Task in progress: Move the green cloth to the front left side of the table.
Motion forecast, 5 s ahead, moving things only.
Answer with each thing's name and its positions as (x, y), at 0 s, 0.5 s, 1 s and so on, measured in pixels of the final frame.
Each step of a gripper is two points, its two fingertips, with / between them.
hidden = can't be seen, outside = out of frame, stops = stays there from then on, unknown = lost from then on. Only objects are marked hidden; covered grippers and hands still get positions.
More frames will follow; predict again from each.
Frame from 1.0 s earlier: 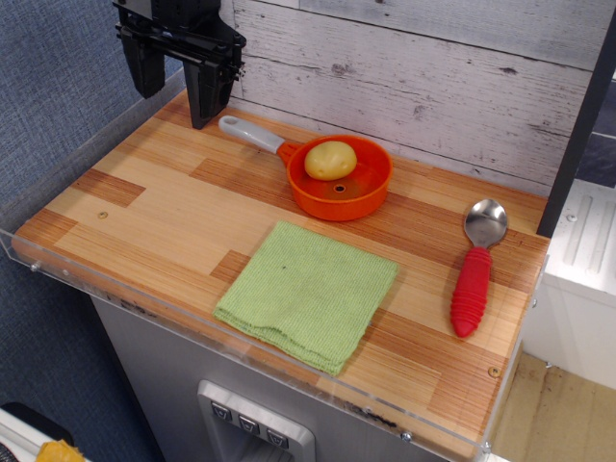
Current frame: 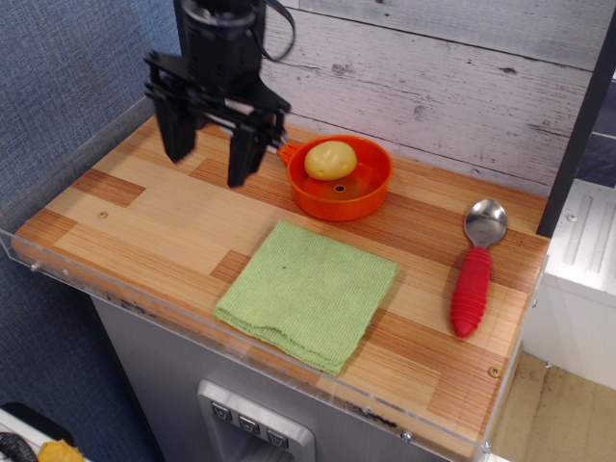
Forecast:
green cloth: (308, 294) (308, 294) (308, 294) (307, 293) (301, 292) (248, 282) (204, 256) (167, 233) (129, 210) (114, 210) (121, 211)
black gripper: (176, 161)/(235, 187) (216, 194)/(277, 224) (240, 243)/(307, 280) (263, 284)/(323, 318) (257, 287)/(315, 320) (203, 278)/(258, 309) (165, 249)/(213, 279) (128, 228)/(174, 256) (92, 206)/(135, 233) (73, 184)/(120, 211) (83, 134)/(136, 167)

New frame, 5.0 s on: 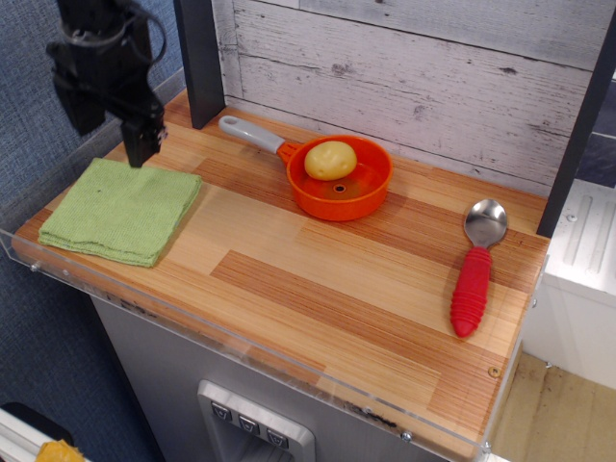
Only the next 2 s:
black gripper: (83, 134)/(136, 167) (94, 134)/(149, 167) (149, 148)/(215, 178) (256, 155)/(330, 185) (364, 104)/(442, 130)

